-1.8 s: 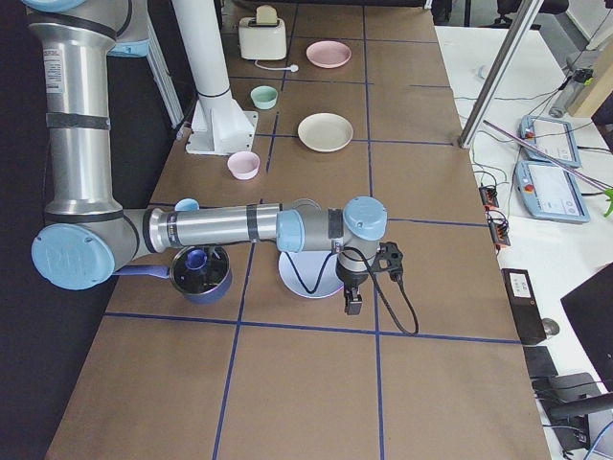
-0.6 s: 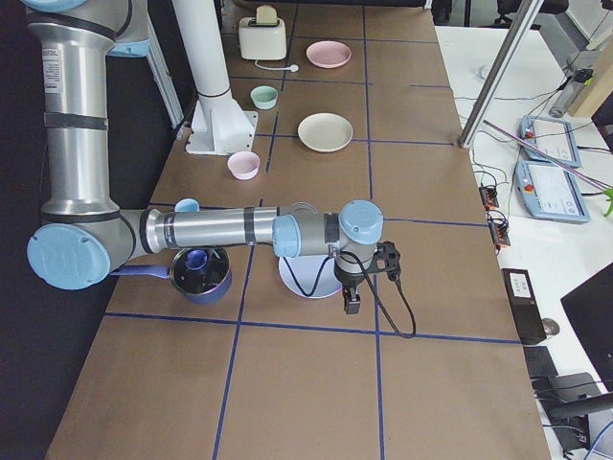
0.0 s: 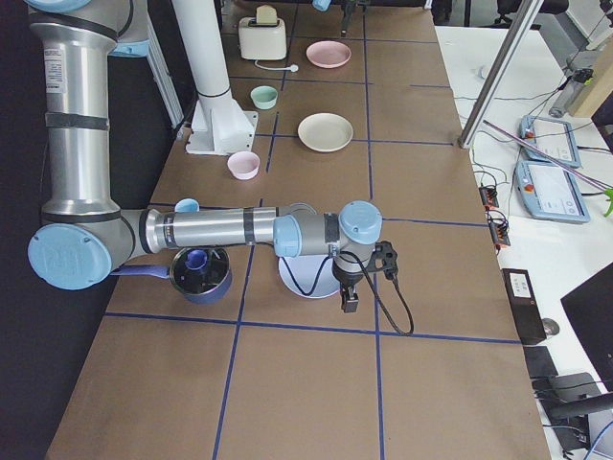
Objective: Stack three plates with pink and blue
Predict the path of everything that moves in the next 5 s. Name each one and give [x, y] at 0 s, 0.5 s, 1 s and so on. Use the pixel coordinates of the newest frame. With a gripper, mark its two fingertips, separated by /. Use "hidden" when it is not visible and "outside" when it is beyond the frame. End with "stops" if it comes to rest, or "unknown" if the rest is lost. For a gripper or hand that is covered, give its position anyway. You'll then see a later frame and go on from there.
pink plate: [329, 54] [329, 54] [328, 61] [328, 83] [328, 105] [327, 116] [326, 128] stops
blue plate: [314, 265] [314, 265] [314, 265] [314, 265] [314, 265] [314, 265] [314, 265] [314, 265] [315, 264] [316, 261] [320, 226]
robot's left gripper: [342, 25]/[340, 33] [336, 39]/[334, 45] [333, 46]/[333, 47] [342, 64]/[341, 64] [332, 95]/[332, 95] [325, 107]/[325, 107] [335, 98]/[331, 100] [340, 84]/[337, 84] stops
robot's right gripper: [340, 276]/[345, 307] [339, 275]/[345, 306] [339, 274]/[345, 304] [339, 273]/[346, 304] [340, 272]/[347, 303] [340, 273]/[348, 303] [338, 269]/[346, 298] [334, 270]/[337, 298] [322, 282]/[323, 309] [321, 290]/[321, 296] [328, 267]/[328, 270]

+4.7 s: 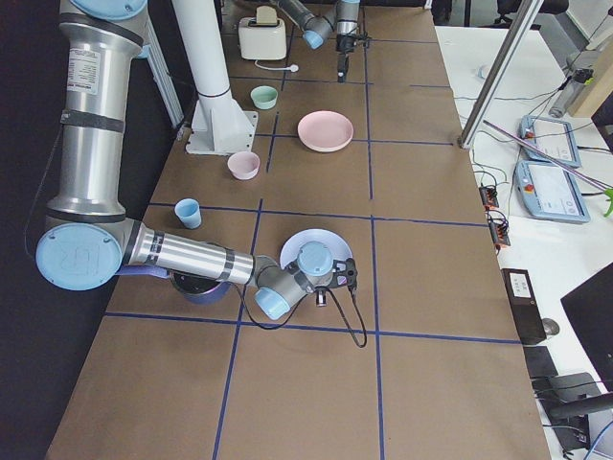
blue plate: [316, 260] [321, 210] [327, 159] [331, 119] [327, 128] stops
robot's left gripper: [341, 81]/[338, 82] [340, 81]/[338, 81] [340, 80]/[338, 81] [341, 79]/[339, 80] [342, 78]/[339, 78] [350, 68]/[349, 69] [361, 40]/[357, 43] [368, 4]/[362, 11] outside outside outside
robot's right gripper: [322, 288]/[322, 293] [331, 242]/[331, 244] [337, 174]/[337, 176] [328, 141]/[328, 142] [325, 138]/[324, 147] [352, 156]/[349, 181] [369, 226]/[368, 254] [369, 280]/[375, 313] [365, 289]/[373, 323] [358, 293]/[365, 328] [356, 294]/[363, 329]

